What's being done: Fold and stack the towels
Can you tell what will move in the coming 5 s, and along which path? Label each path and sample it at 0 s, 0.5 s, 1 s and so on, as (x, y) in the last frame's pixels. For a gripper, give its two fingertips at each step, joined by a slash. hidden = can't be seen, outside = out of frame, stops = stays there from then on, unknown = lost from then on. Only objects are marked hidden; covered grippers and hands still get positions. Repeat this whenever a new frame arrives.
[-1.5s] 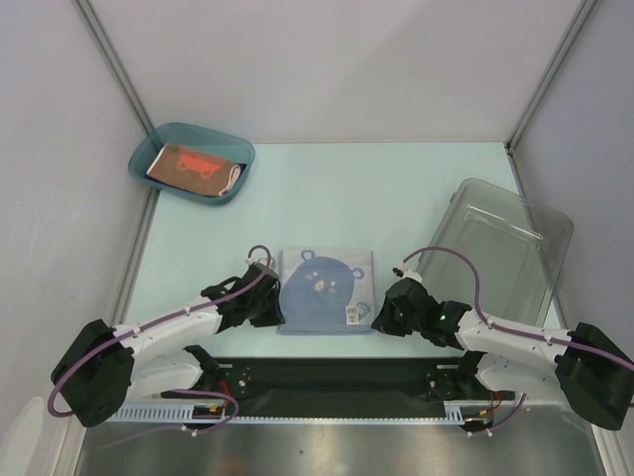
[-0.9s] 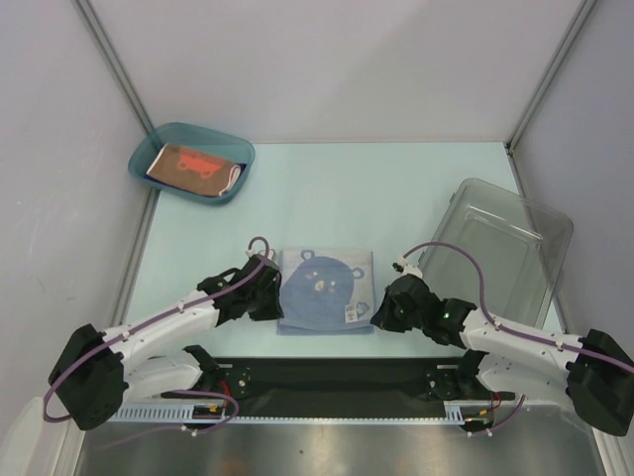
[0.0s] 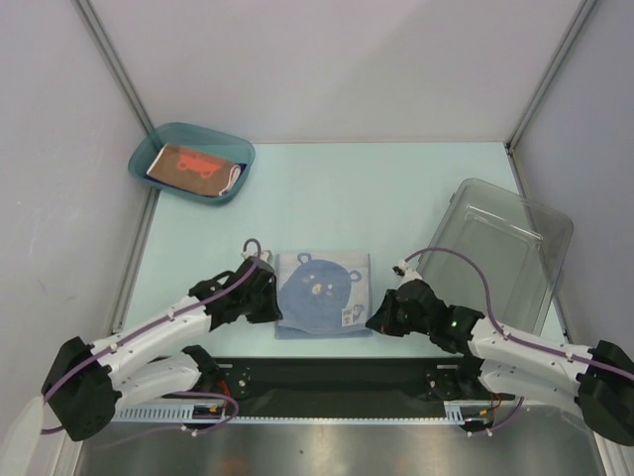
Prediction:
blue and white bear towel: (323, 296) (323, 298) (322, 300) (322, 300) (322, 300) (323, 299) (333, 284) (337, 279) (334, 274) (331, 268) (326, 265)
robot's left gripper: (280, 317)/(280, 317) (275, 334)/(275, 334) (266, 279)/(287, 279) (266, 254)/(283, 258) (271, 258)/(282, 261) (276, 258)/(279, 259) (286, 228)/(286, 228) (284, 234)/(292, 236) (286, 248)/(290, 249) (291, 235)/(291, 235) (287, 222)/(287, 222)
robot's right gripper: (368, 325)/(368, 325) (371, 335)/(371, 335) (350, 306)/(363, 305) (352, 250)/(363, 246) (364, 256)/(370, 254) (361, 260)/(364, 259) (371, 243)/(371, 243) (371, 236)/(371, 236) (371, 236)/(371, 236) (370, 233)/(370, 233) (375, 225)/(375, 225)

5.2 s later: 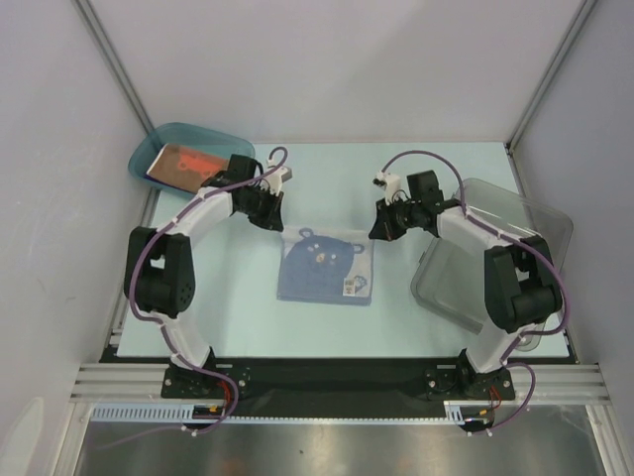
blue and white bear towel: (326, 267) (326, 276) (325, 280) (325, 281) (325, 282) (325, 282) (325, 282) (325, 282) (325, 282) (325, 282) (316, 268)
robot's left gripper: (282, 229)/(282, 229) (280, 260)/(280, 260) (278, 276)/(278, 276) (277, 284)/(277, 284) (263, 272)/(277, 276) (283, 287)/(293, 289) (273, 276)/(285, 276) (271, 274)/(286, 274) (274, 282)/(291, 281) (287, 281)/(289, 281) (282, 254)/(282, 254)
robot's right gripper: (371, 235)/(371, 235) (373, 260)/(373, 260) (371, 277)/(371, 277) (371, 284)/(371, 284) (371, 291)/(378, 289) (358, 295)/(362, 294) (352, 295)/(359, 294) (357, 294)/(363, 294) (352, 277)/(361, 276) (357, 271)/(366, 270) (351, 262)/(378, 259)

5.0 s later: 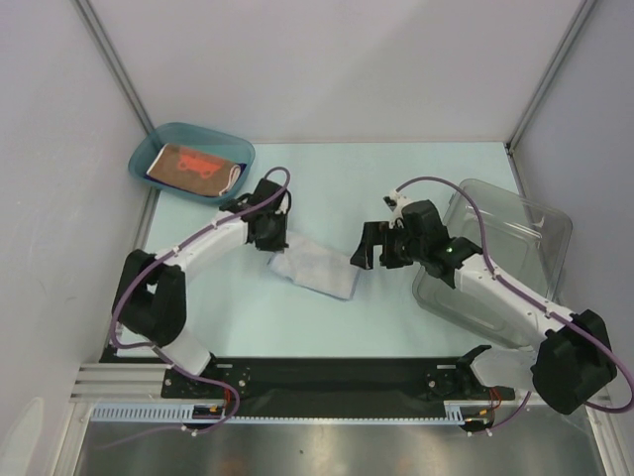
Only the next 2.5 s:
blue and white bear towel: (315, 266) (282, 215) (232, 178) (205, 171) (196, 169) (194, 167)
robot's left gripper: (281, 250)/(281, 250) (255, 187)/(255, 187) (196, 156)/(196, 156) (165, 143)/(166, 143) (166, 139)/(194, 143) (244, 168)/(277, 174)
robot's right gripper: (352, 260)/(379, 257) (358, 243)/(385, 243) (362, 240)/(388, 241) (361, 237)/(387, 238) (358, 236)/(385, 237) (364, 214)/(394, 214)

